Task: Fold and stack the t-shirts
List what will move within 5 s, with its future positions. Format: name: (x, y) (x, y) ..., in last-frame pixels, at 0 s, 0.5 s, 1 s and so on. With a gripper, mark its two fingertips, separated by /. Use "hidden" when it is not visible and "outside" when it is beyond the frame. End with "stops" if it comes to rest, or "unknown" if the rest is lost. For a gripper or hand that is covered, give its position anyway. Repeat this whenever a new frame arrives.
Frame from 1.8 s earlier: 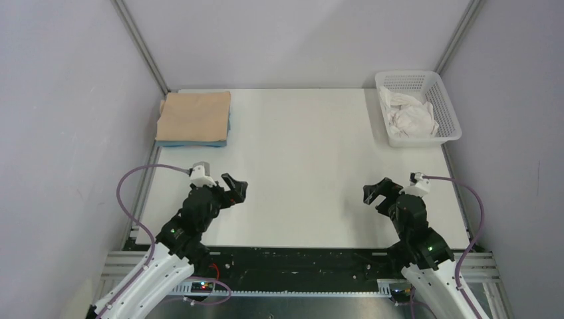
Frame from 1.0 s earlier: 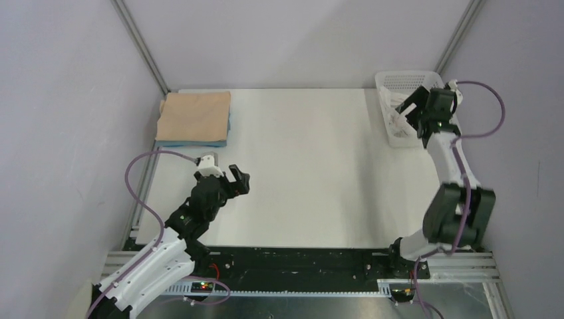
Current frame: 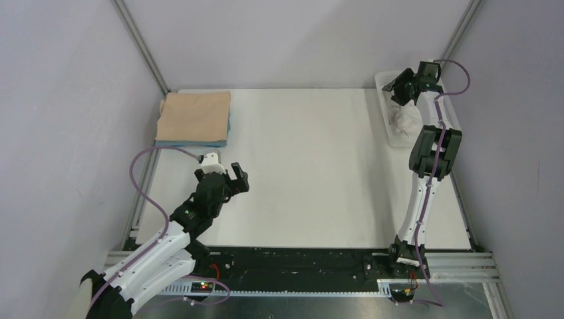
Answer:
white t-shirt: (410, 115) (410, 115) (406, 93) (356, 93) (305, 160) (295, 204) (297, 201) (301, 191) (308, 165) (290, 181) (287, 180)
robot's left gripper: (221, 177)/(245, 173) (220, 176)/(244, 172) (218, 173)/(242, 168) (219, 173)/(241, 168) (218, 179)/(240, 173) (235, 199)/(256, 193) (246, 217)/(250, 216) (240, 173)/(240, 173) (176, 142)/(176, 142) (180, 91)/(180, 91) (231, 124)/(254, 121)
robot's right gripper: (383, 89)/(390, 97) (384, 97)/(384, 97) (410, 53)/(410, 53) outside (347, 82)/(347, 82) (374, 165)/(374, 165) (377, 169)/(377, 169) (384, 151)/(384, 151) (418, 132)/(418, 132) (426, 129)/(426, 129) (368, 126)/(386, 132)

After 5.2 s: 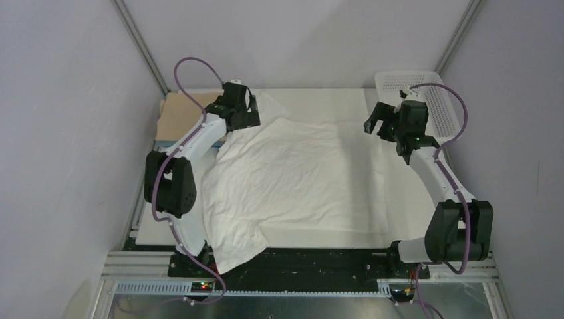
white t-shirt: (286, 178) (286, 178) (286, 178) (294, 173) (297, 169) (297, 169) (297, 169) (297, 169) (297, 169) (298, 167) (299, 161)
robot's left gripper: (231, 126)/(254, 122) (231, 159)/(255, 154) (237, 189)/(260, 183) (249, 186)/(271, 179) (252, 184)/(274, 179) (243, 233)/(265, 236) (234, 252)/(249, 254) (248, 253)/(248, 253) (252, 242)/(252, 242) (255, 220)/(255, 220) (254, 184)/(254, 184)
robot's right gripper: (365, 124)/(388, 131) (347, 155)/(370, 160) (348, 184)/(370, 192) (362, 167)/(380, 180) (359, 165)/(380, 176) (375, 175)/(397, 190) (386, 188)/(406, 207) (388, 192)/(404, 213) (382, 204)/(394, 221) (387, 212)/(387, 212) (387, 195)/(387, 195)

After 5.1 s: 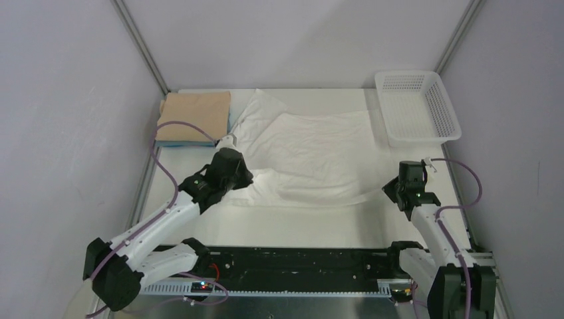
white t-shirt: (300, 159) (298, 153) (298, 152) (298, 152) (298, 159) (298, 180) (298, 196) stops
robot's left gripper: (251, 175)/(251, 175) (246, 148)/(246, 148) (234, 134)/(257, 130) (246, 153)/(267, 147) (246, 173)/(266, 166) (248, 207)/(268, 199) (238, 216)/(260, 207) (234, 145)/(258, 137) (242, 112)/(262, 106) (247, 126)/(265, 117) (256, 133)/(263, 131)
robot's right gripper: (387, 188)/(387, 188) (384, 169)/(384, 169) (378, 153)/(391, 166) (347, 160)/(366, 173) (343, 165)/(362, 177) (351, 199)/(370, 212) (357, 209)/(377, 223) (362, 157)/(386, 168) (361, 149)/(385, 159) stops

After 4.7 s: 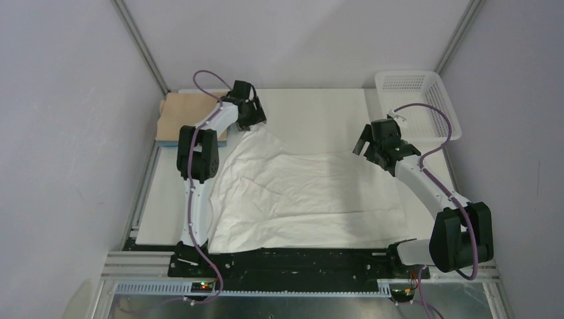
white t-shirt: (298, 197) (298, 197) (298, 197) (298, 197) (298, 197) (298, 197) (304, 199) (305, 205) (305, 211) stops
robot's left gripper: (251, 129)/(265, 123) (257, 132)/(257, 132) (257, 131)/(257, 131) (258, 128)/(258, 128) (256, 129)/(256, 129) (254, 130)/(254, 130) (252, 147)/(252, 147) (249, 179)/(249, 179) (245, 194)/(245, 194) (243, 212)/(243, 212) (232, 238)/(256, 237)
robot's right gripper: (360, 150)/(383, 160) (362, 150)/(385, 160) (359, 131)/(380, 140) (362, 141)/(381, 147) (372, 149)/(381, 153) (375, 149)/(375, 149) (372, 153)/(372, 153) (379, 171)/(379, 171) (390, 174)/(390, 174) (392, 181)/(392, 181) (394, 188)/(417, 203)

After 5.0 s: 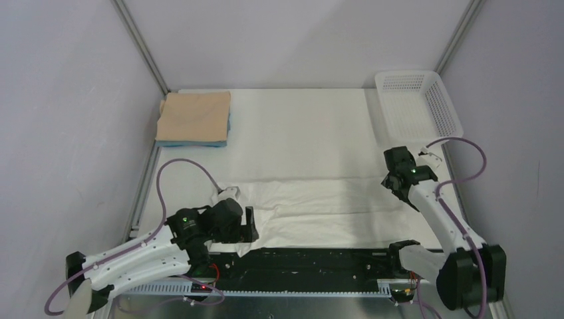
white t-shirt: (305, 215) (305, 215) (305, 215) (305, 215) (307, 211) (309, 200) (305, 185) (302, 182) stops
robot's left gripper: (233, 236)/(257, 235) (243, 212)/(269, 211) (269, 224)/(293, 229) (276, 220)/(300, 229) (254, 204)/(277, 200) (277, 160)/(295, 150) (313, 109)/(324, 95) (314, 106)/(325, 92) (306, 167)/(327, 172) (266, 247)/(285, 253) (278, 256)/(278, 256)
robot's right gripper: (395, 187)/(418, 203) (382, 178)/(405, 193) (381, 180)/(404, 194) (372, 180)/(395, 193) (349, 182)/(371, 191) (347, 193)/(368, 203) (291, 211)/(308, 213) (303, 199)/(323, 201) (334, 230)/(354, 233) (338, 250)/(343, 251) (338, 251)/(338, 251)

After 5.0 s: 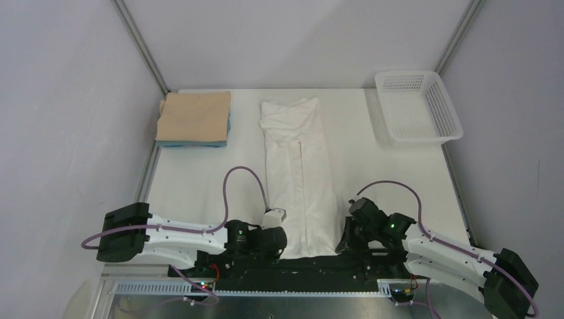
white t-shirt: (300, 181) (298, 168) (297, 153) (296, 147) (295, 146) (295, 146) (295, 146) (295, 147) (296, 162) (297, 182) (296, 173)
robot's left gripper: (278, 256)/(278, 256) (288, 224)/(288, 224) (277, 170)/(277, 170) (270, 151)/(270, 151) (263, 149)/(277, 149) (253, 161)/(276, 159) (259, 194)/(275, 191) (275, 192)/(275, 192) (273, 205)/(273, 205) (272, 246)/(272, 246) (267, 197)/(267, 197)
robot's right gripper: (337, 251)/(337, 251) (332, 225)/(332, 225) (324, 171)/(324, 171) (321, 145)/(321, 145) (317, 142)/(328, 149) (316, 153)/(336, 162) (325, 183)/(339, 189) (329, 185)/(331, 186) (329, 202)/(329, 202) (331, 240)/(331, 240) (335, 199)/(335, 199)

